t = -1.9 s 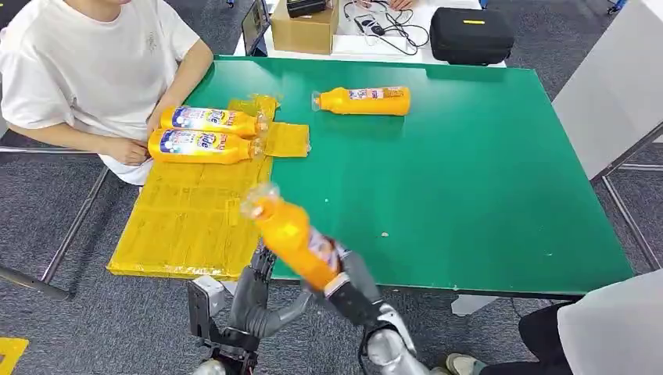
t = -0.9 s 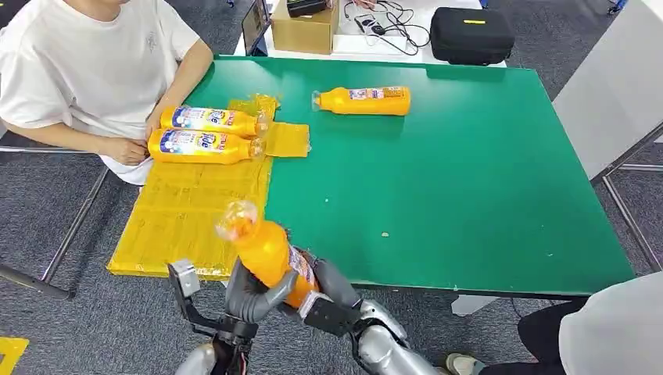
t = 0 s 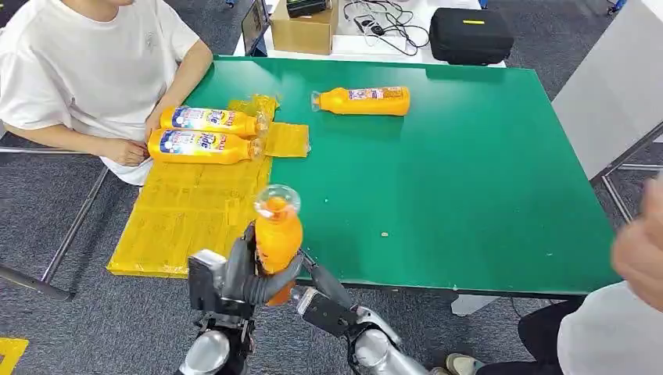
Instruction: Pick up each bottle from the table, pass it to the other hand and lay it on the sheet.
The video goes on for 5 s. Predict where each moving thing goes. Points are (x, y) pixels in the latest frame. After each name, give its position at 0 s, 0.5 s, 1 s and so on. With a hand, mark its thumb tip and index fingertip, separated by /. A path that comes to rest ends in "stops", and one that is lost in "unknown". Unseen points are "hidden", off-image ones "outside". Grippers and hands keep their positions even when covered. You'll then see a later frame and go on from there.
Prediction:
orange detergent bottle: (278, 244) (242, 182) (222, 202) (223, 205) (232, 208) (230, 211) (229, 212) (222, 206) (193, 181) stops
orange detergent bottle: (364, 101) (364, 101) (364, 101) (364, 102) (365, 105) (384, 151) (376, 218) (374, 220) (374, 218) (373, 210) (373, 207)
left robot hand: (301, 256)/(255, 223) (250, 153)/(232, 157) (252, 201)/(241, 178) (260, 205)/(246, 175) (286, 215)/(270, 176) (279, 165)/(238, 128) (254, 214)/(193, 169) (262, 255)/(196, 203) (270, 258)/(206, 201) (284, 248)/(224, 189) (294, 242)/(235, 181)
right robot hand: (284, 293)/(296, 250) (280, 297)/(268, 243) (271, 297)/(257, 246) (267, 296)/(255, 248) (265, 298)/(254, 249) (308, 291)/(293, 216) (374, 278)/(385, 219) (394, 270)/(421, 211) (382, 259)/(412, 202) (385, 225)/(407, 175) (380, 221)/(389, 174)
seated person's left-side hand: (147, 145)/(149, 153) (148, 144)/(150, 152) (146, 144)/(147, 152) (139, 104)/(142, 111) (338, 97)/(355, 84) (363, 159)/(392, 148) (324, 226)/(354, 217) (206, 211)/(229, 206) (145, 158)/(158, 173) (119, 129)/(131, 137) (153, 145)/(156, 153)
seated person's right-side hand: (146, 126)/(152, 138) (147, 126)/(152, 138) (146, 126)/(151, 138) (151, 122)/(154, 136) (160, 119)/(163, 132) outside outside (139, 123)/(149, 132) (148, 124)/(161, 130) (128, 108)/(130, 122) (156, 122)/(161, 134)
bystander's hand: (653, 186)/(620, 247) (513, 155)/(471, 161) (499, 152)/(455, 163) (559, 144)/(501, 169) (656, 95)/(642, 79) outside outside (645, 73)/(634, 46) (584, 95)/(548, 75) (559, 124)/(523, 106) (553, 152)/(525, 133)

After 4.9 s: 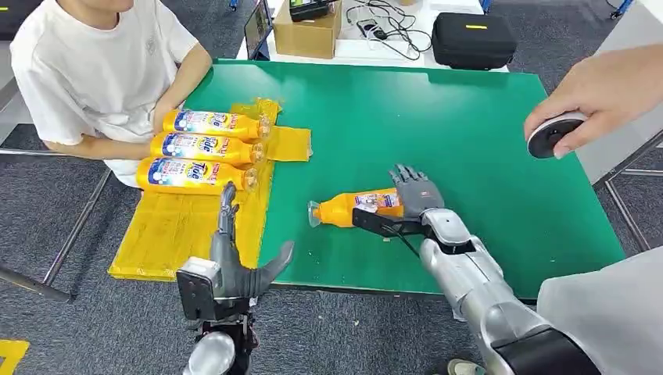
orange detergent bottle: (373, 207) (374, 206) (377, 213) (373, 216) (363, 187) (345, 219) (294, 258) (290, 264) (285, 256) (280, 260) (270, 261)
left robot hand: (291, 242)/(231, 182) (306, 240)/(250, 177) (311, 237)/(257, 175) (311, 238)/(258, 177) (286, 252)/(235, 207) (288, 281)/(250, 221) (292, 289)/(256, 232) (305, 292)/(270, 219) (313, 293)/(271, 230) (305, 298)/(278, 225) (300, 290)/(278, 230)
right robot hand: (379, 221)/(392, 171) (384, 222)/(380, 186) (392, 227)/(391, 199) (388, 229)/(387, 202) (366, 216)/(377, 172) (341, 251)/(364, 207) (297, 294)/(311, 241) (300, 298)/(305, 248) (291, 290)/(306, 249) (287, 296)/(297, 248) (280, 296)/(289, 250)
bystander's hand: (556, 154)/(526, 137) (542, 142)/(520, 116) (543, 149)/(520, 126) (659, 68)/(652, 52) outside outside outside outside outside outside outside

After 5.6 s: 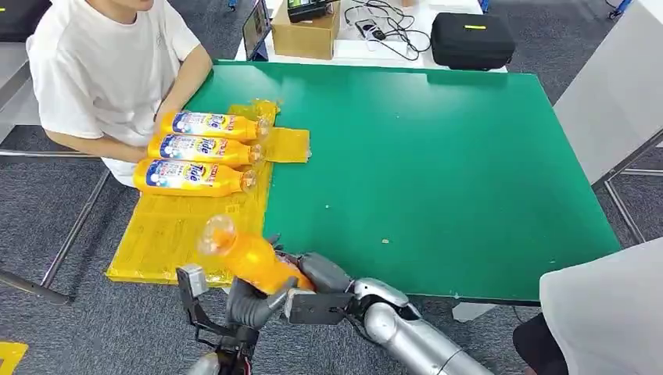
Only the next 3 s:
orange detergent bottle: (258, 262) (240, 247) (235, 230) (241, 200) (225, 202) (216, 201) (218, 202)
left robot hand: (294, 280)/(278, 236) (277, 256)/(248, 232) (267, 231)/(224, 216) (250, 194)/(237, 179) (244, 203)/(234, 177) (237, 205)/(229, 179) (238, 206)/(233, 180)
right robot hand: (272, 296)/(280, 254) (261, 299)/(271, 243) (259, 295)/(261, 239) (258, 306)/(247, 260) stops
seated person's right-side hand: (156, 122)/(161, 136) (156, 123)/(160, 136) (152, 126)/(157, 138) (147, 131)/(153, 141) stops
bystander's hand: outside outside (611, 223)/(591, 278) (579, 186)/(528, 198) (575, 192)/(523, 213) (581, 191)/(529, 212) (628, 175)/(579, 192)

